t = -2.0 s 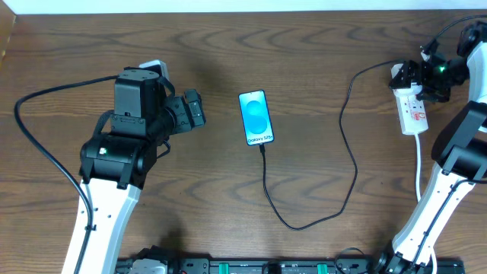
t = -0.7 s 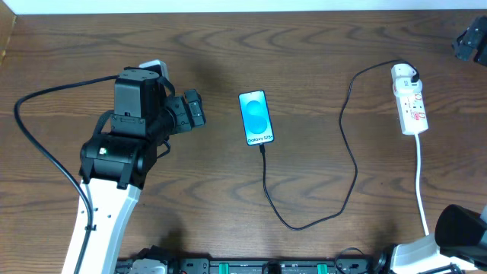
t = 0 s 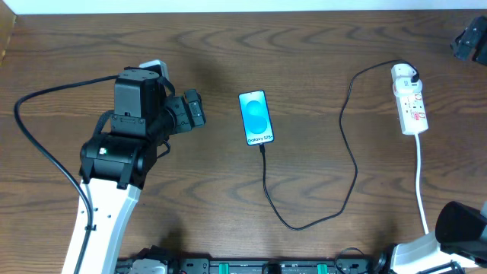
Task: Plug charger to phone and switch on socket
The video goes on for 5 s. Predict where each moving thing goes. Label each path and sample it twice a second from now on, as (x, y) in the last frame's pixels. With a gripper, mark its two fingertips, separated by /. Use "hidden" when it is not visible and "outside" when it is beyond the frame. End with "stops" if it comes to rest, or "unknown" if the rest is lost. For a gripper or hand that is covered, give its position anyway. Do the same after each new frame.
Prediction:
left gripper: (158, 111)/(196, 103) (158, 111)/(196, 103) (158, 110)/(198, 103) (154, 113)/(195, 110) (149, 133)/(189, 134) (142, 152)/(181, 145) (139, 155)/(180, 148) stops

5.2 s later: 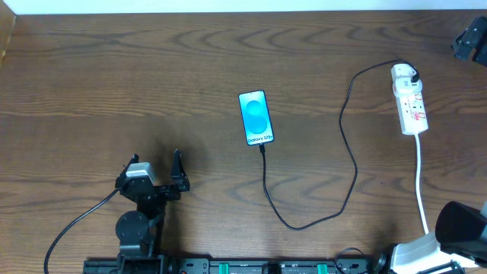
right gripper: (452, 47)/(454, 43) (435, 37)/(449, 37) (415, 24)/(441, 29) (404, 44)/(443, 52) (389, 96)/(431, 103) (380, 132)/(424, 140) (371, 148)/(418, 151) stops

